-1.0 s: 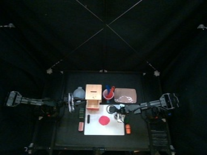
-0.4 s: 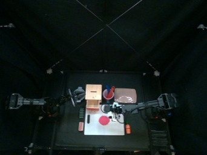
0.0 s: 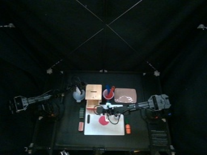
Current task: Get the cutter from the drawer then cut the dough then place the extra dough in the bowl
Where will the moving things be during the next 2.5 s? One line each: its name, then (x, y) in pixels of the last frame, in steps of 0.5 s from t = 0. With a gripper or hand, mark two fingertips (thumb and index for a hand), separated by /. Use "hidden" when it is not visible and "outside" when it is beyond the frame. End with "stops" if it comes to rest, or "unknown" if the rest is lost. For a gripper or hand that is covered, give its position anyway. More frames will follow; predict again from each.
left gripper: (79, 91)/(81, 94) (82, 85)/(86, 89) (88, 82)/(91, 87) (89, 82)/(91, 87) (90, 82)/(91, 87) (91, 83)/(91, 88)
right gripper: (105, 118)/(107, 110) (101, 119)/(102, 111) (97, 120)/(98, 112) (96, 118)/(97, 111) (95, 117)/(96, 109) (94, 116)/(95, 108)
human hand on the left: outside (67, 154)/(69, 150) (72, 152)/(76, 144) (72, 152)/(76, 145) (72, 152)/(77, 145) (72, 151)/(78, 146)

